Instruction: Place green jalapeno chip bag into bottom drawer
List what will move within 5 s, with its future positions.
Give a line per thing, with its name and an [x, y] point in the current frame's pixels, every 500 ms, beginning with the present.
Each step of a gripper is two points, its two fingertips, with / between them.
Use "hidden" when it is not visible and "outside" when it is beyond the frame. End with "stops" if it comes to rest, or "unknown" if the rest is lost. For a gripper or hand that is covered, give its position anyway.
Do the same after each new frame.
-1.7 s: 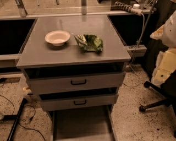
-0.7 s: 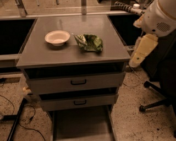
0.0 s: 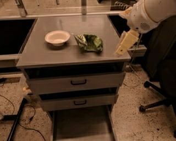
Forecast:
robot gripper: [117, 55]/[119, 15] [116, 54]/[119, 13] [111, 55]/[114, 17] [104, 56]/[108, 22] [97, 58]/[102, 25] [92, 55]/[97, 24] [89, 53]/[94, 26] [87, 50]/[91, 30] [87, 44]/[89, 36] [87, 43]/[88, 37] [88, 42]/[88, 38]

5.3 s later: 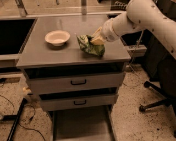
green jalapeno chip bag: [91, 45] [96, 47] [102, 53] [102, 75] [101, 87] [98, 94] [96, 101] [96, 106] [96, 108] [95, 109] [94, 110]
robot gripper: [90, 42]/[91, 38] [95, 43]/[96, 39] [102, 50]/[103, 45] [101, 72]/[102, 67] [100, 84]/[100, 80] [97, 92]/[98, 88] [95, 99]/[96, 95] [96, 104]/[96, 101] [96, 107]/[97, 104] [95, 108]/[96, 105] [94, 109]/[95, 106]

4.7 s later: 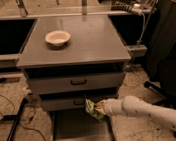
green jalapeno chip bag: [95, 110] [94, 110] [95, 112] [95, 113] [95, 114] [93, 118] [92, 121] [90, 124] [90, 125] stops
robot gripper: [94, 108]/[95, 105] [95, 109]/[95, 106] [96, 111]/[96, 108] [96, 113]/[96, 110] [96, 113]/[96, 110] [94, 117]/[94, 114] [92, 121]/[92, 118] [90, 124]/[90, 122] [90, 125]/[90, 122] [90, 126]/[90, 121] [88, 128]/[91, 119]

